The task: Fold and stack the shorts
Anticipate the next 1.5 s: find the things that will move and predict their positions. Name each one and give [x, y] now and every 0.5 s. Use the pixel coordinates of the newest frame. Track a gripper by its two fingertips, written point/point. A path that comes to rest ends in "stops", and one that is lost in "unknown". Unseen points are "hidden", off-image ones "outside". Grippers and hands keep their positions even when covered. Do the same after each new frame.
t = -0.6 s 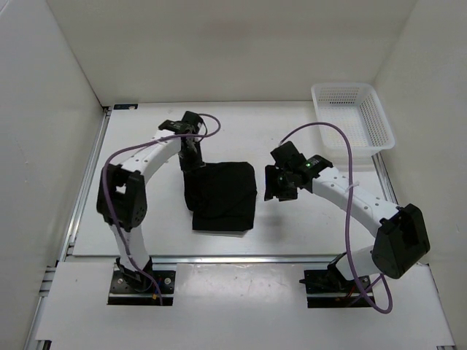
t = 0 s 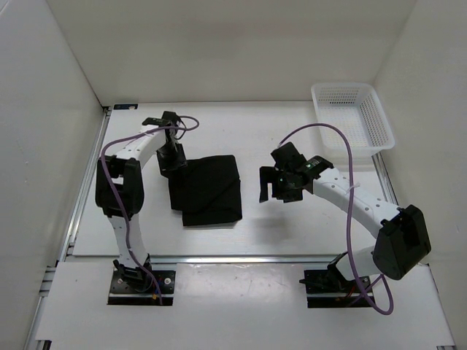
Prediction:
folded black shorts: [207, 190] [209, 188] [215, 185] [232, 183]
robot's left gripper: [172, 179]/[184, 176] [180, 190]/[181, 189] [181, 200]/[181, 200] [200, 179]/[203, 178]
robot's right gripper: [261, 200]/[283, 200] [236, 204]/[256, 204] [240, 200]/[240, 200] [261, 199]/[268, 200]

